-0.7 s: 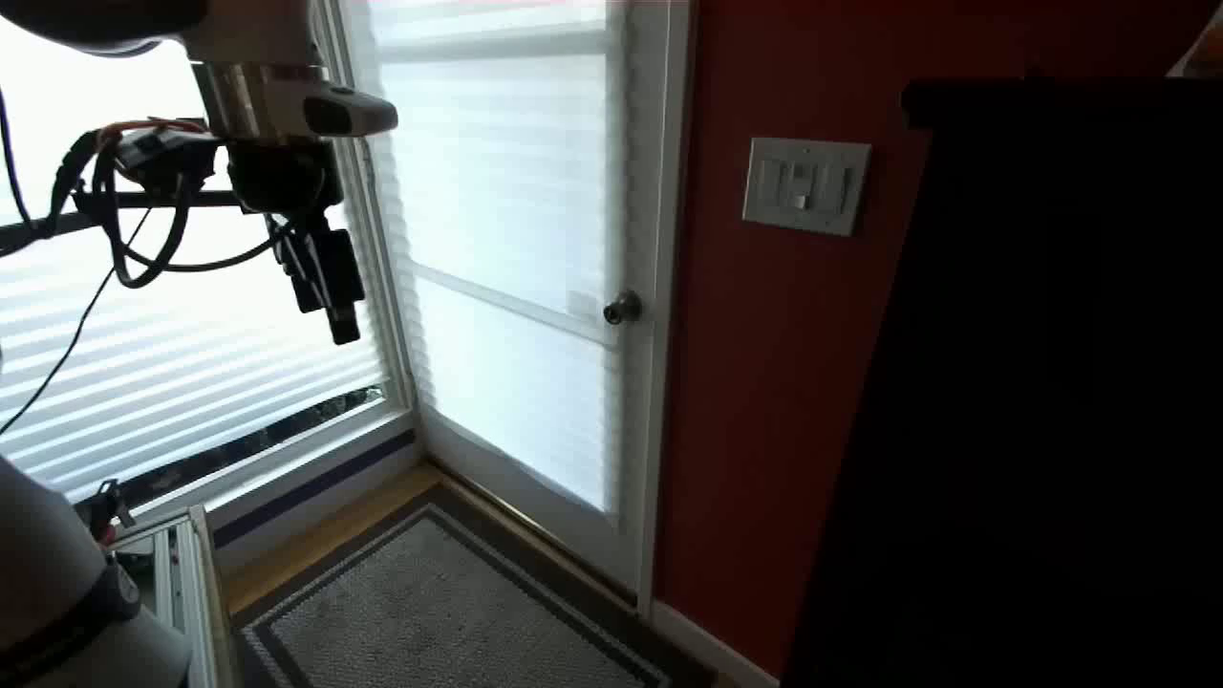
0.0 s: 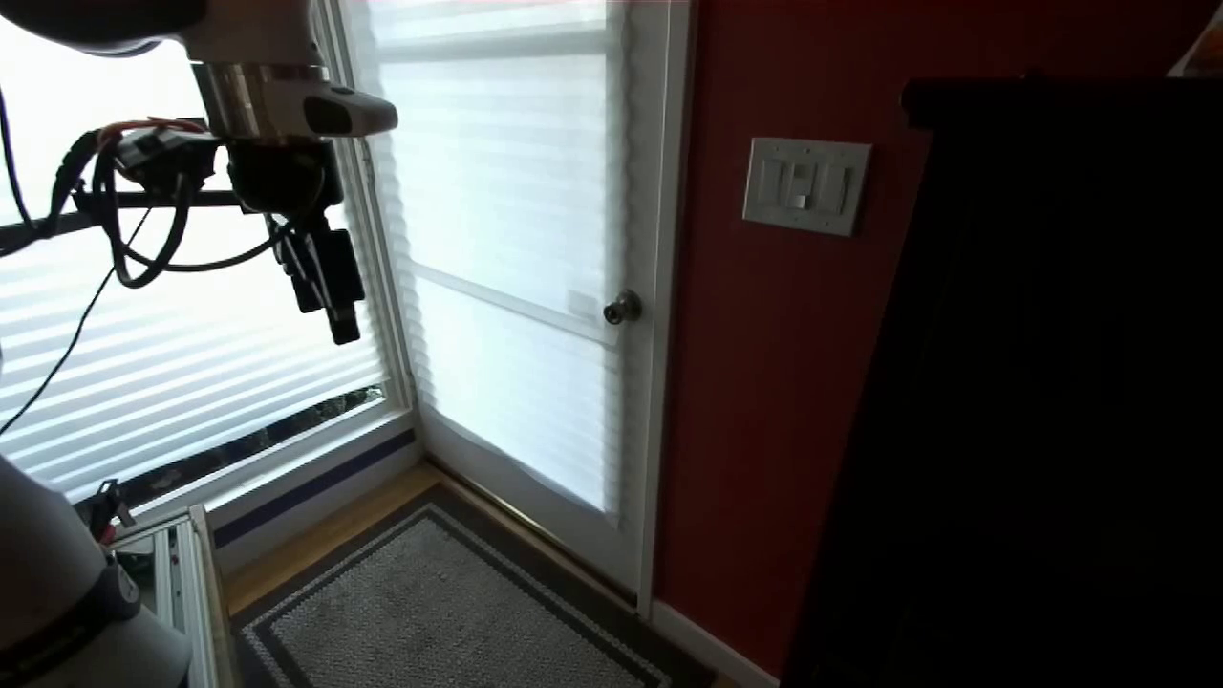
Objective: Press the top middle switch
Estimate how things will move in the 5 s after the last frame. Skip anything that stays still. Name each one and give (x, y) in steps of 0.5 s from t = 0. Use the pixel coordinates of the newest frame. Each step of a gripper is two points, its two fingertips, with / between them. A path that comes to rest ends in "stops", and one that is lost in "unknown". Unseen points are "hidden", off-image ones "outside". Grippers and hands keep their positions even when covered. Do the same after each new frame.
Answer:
gripper: (349, 341)/(317, 312) (349, 341)/(317, 312) (349, 341)/(317, 312) (398, 312)/(364, 289) (516, 236)/(475, 233) (668, 184)/(617, 201) (743, 156)/(690, 188) (750, 155)/(699, 186) (767, 149)/(713, 185) (801, 157)/(766, 184) (795, 166)/(790, 170)

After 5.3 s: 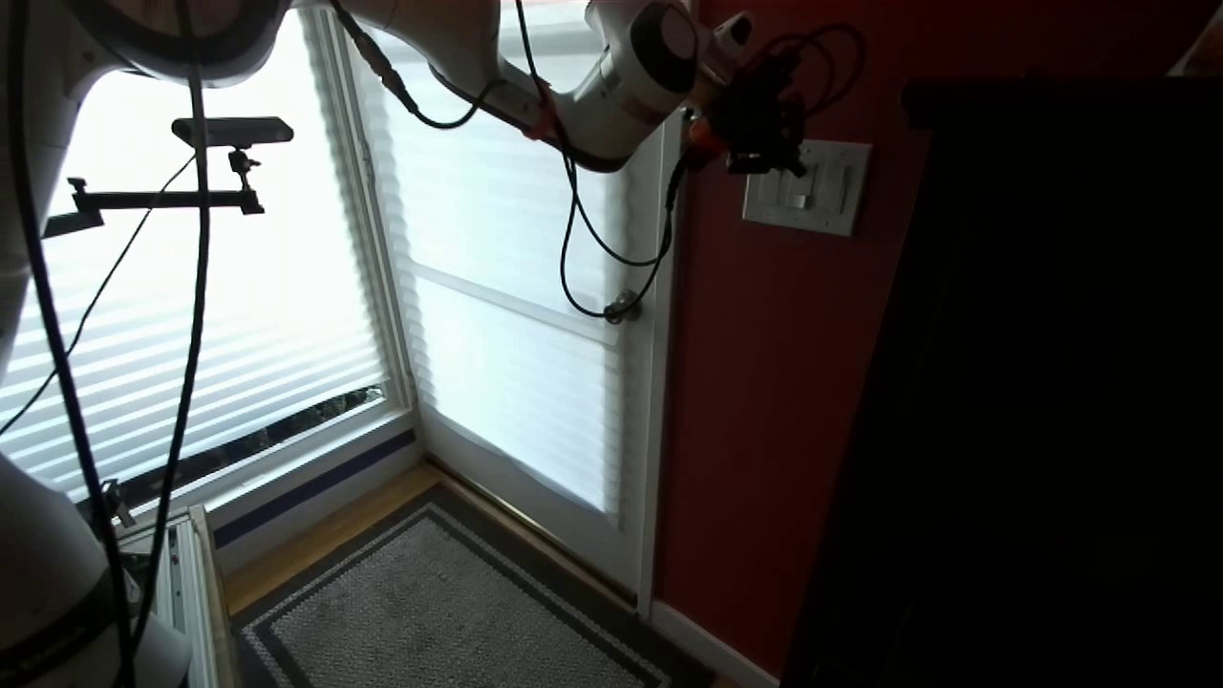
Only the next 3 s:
gripper: (801, 170)/(800, 170) (803, 170)/(803, 171) (801, 172)/(800, 172) (798, 173)/(798, 173) (794, 173)/(794, 173) (793, 184)/(787, 188) (802, 163)/(756, 175)

